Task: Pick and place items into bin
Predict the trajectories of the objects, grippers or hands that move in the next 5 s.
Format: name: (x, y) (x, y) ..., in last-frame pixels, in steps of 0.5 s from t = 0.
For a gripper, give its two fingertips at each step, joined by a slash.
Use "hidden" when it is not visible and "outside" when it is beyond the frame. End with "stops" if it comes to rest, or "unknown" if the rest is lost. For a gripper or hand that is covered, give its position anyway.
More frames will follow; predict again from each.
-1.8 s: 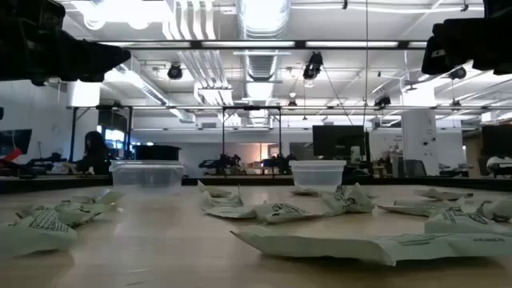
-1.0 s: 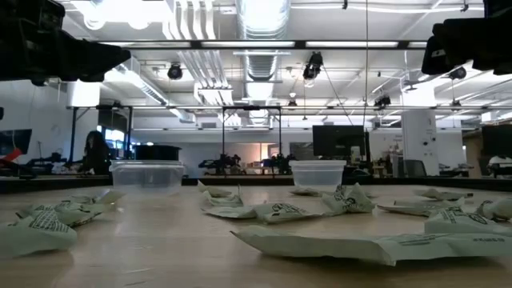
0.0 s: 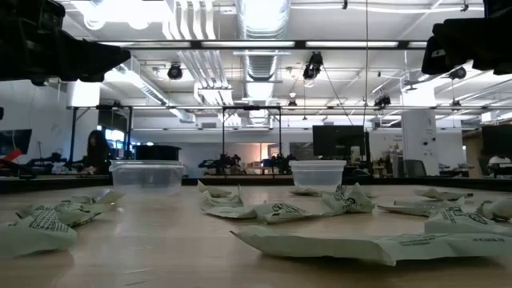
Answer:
robot's left gripper: (129, 65)/(121, 63) (129, 65)/(121, 63) (129, 57)/(121, 55) (128, 50)/(120, 44) (129, 47)/(121, 40) (131, 45)/(124, 34) (131, 48)/(125, 40) (137, 77)/(126, 67) outside (215, 15)/(208, 13) (127, 68)/(114, 72)
robot's right gripper: (441, 26)/(435, 29) (441, 26)/(435, 29) (441, 23)/(435, 25) (443, 9)/(436, 14) (440, 17)/(433, 21) (434, 26)/(428, 30) (421, 73)/(416, 75) (414, 69)/(410, 72) (414, 66)/(410, 69) (414, 67)/(410, 69) (412, 61)/(408, 63)

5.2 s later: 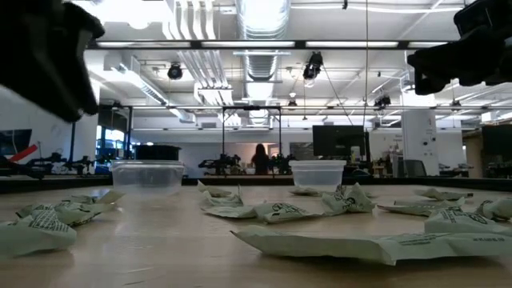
pale green paper packet: (99, 198) (99, 198) (99, 198) (99, 198) (100, 197) (101, 195) (144, 106) (154, 129) (154, 147) (146, 190) (146, 190)
robot's left gripper: (91, 116)/(75, 122) (69, 159)/(55, 167) (76, 170)/(63, 171) (79, 196)/(67, 202) (77, 204)/(70, 208) (77, 200)/(77, 200) (134, 111)/(134, 111) (142, 131)/(142, 131) (145, 142)/(145, 142) (151, 132)/(151, 136) (160, 121)/(159, 124)
robot's right gripper: (412, 58)/(408, 60) (413, 61)/(408, 63) (414, 61)/(409, 63) (416, 60)/(411, 62) (415, 62)/(411, 64) (415, 66)/(410, 69) (414, 69)/(409, 72) (414, 69)/(409, 72) (414, 69)/(409, 72) (414, 77)/(409, 80) (424, 132)/(419, 134)

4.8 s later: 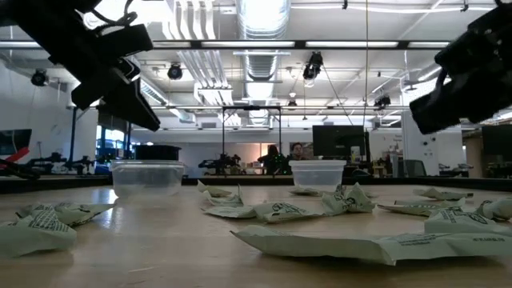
pale green paper packet: (442, 194) (442, 194) (442, 194) (442, 194) (437, 190) (410, 166) (384, 142) (356, 125) (331, 135) (322, 159) (318, 185)
robot's left gripper: (158, 123)/(157, 126) (165, 113)/(164, 116) (166, 108)/(165, 111) (166, 108)/(165, 111) (166, 108)/(165, 111) (166, 108)/(165, 111) (166, 108)/(165, 111) (171, 102)/(170, 105) stops
robot's right gripper: (421, 120)/(416, 122) (424, 140)/(417, 141) (430, 161)/(418, 161) (428, 192)/(412, 186) (431, 198)/(418, 193) (427, 197)/(425, 196) (402, 176)/(402, 176) (339, 121)/(339, 121) (323, 136)/(323, 136) (311, 151)/(311, 151) (309, 139)/(310, 137)

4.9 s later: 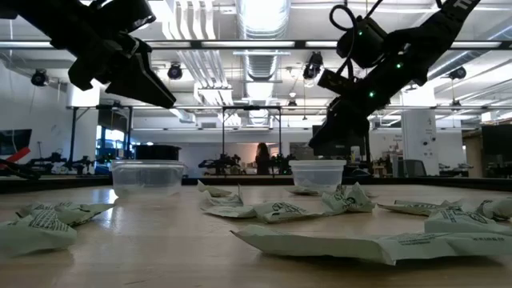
pale green paper packet: (74, 214) (74, 214) (74, 214) (74, 214) (75, 214) (77, 214) (87, 211) (113, 172) (125, 171) (135, 181) (142, 187)
robot's left gripper: (174, 100)/(172, 103) (150, 105)/(137, 105) (107, 159)/(76, 165) (93, 162)/(57, 172) (81, 200)/(41, 213) (98, 205)/(62, 218) (103, 216)/(81, 225) (119, 185)/(116, 186) (160, 123)/(159, 124) (154, 137)/(153, 139) (159, 128)/(154, 134)
robot's right gripper: (310, 146)/(310, 144) (345, 116)/(340, 115) (383, 95)/(374, 97) (386, 94)/(378, 96) (387, 95)/(378, 97) (386, 95)/(379, 97) (385, 95)/(379, 96) (385, 95)/(379, 97) (387, 98)/(381, 99) (388, 100)/(382, 102) (394, 106)/(387, 108)

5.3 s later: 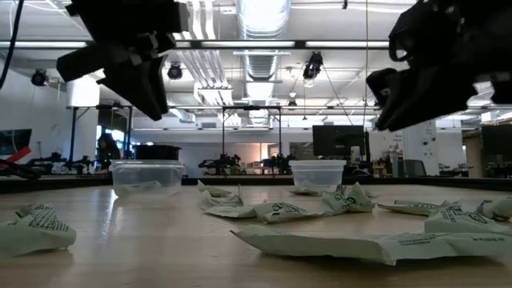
pale green paper packet: (339, 192) (339, 192) (339, 192) (338, 192) (337, 189) (327, 153) (322, 153) (321, 182) stops
robot's left gripper: (166, 113)/(161, 118) (171, 105)/(167, 110) (172, 104)/(167, 109) (171, 104)/(166, 109) (171, 104)/(166, 109) (171, 104)/(166, 109) (171, 104)/(166, 109) (172, 104)/(167, 109) (180, 116)/(173, 122) (225, 140)/(223, 145) (221, 170)/(216, 178)
robot's right gripper: (384, 132)/(377, 131) (360, 157)/(348, 151) (341, 191)/(330, 184) (338, 200)/(330, 195) (338, 187)/(338, 187) (321, 132)/(321, 132) (321, 148)/(321, 147) (322, 146)/(321, 141) (343, 104)/(336, 100) (353, 99)/(346, 96) (355, 101)/(348, 98)

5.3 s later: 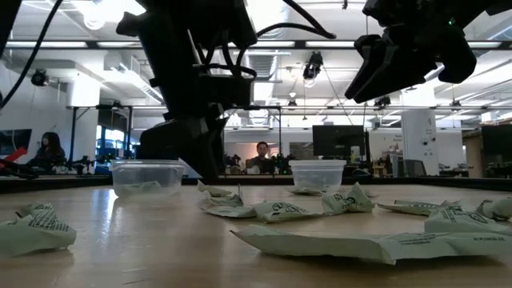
pale green paper packet: (214, 190) (215, 192) (218, 193) (219, 191) (218, 190) (218, 191) (219, 192) (221, 191) (212, 183) (187, 167) (162, 150)
robot's left gripper: (221, 173)/(216, 183) (212, 184)/(206, 194) (213, 190)/(209, 198) (213, 190)/(213, 191) (219, 173)/(219, 173) (218, 174)/(213, 184) (215, 183)/(210, 193) (215, 187)/(212, 193) (217, 186)/(217, 186) (202, 146)/(202, 146) (158, 151)/(158, 151)

